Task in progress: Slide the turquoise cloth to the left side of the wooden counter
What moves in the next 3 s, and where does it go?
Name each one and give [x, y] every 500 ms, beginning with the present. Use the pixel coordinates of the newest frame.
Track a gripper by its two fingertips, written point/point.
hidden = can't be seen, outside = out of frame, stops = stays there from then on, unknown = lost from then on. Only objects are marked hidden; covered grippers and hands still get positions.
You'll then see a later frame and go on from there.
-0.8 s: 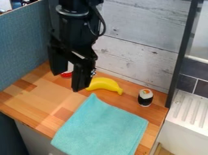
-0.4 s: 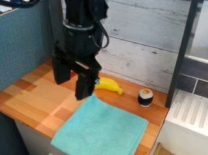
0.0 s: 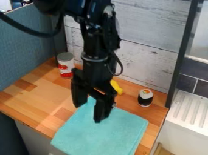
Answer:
turquoise cloth: [102, 133] [102, 133] [102, 133] [89, 127] [54, 113] [42, 108] [35, 106]
black robot gripper: [78, 106]/[98, 122] [83, 124]/[103, 139] [84, 135]/[103, 150] [72, 129]/[90, 141] [39, 115]/[56, 125] [27, 107]/[42, 117] [13, 94]/[29, 105]

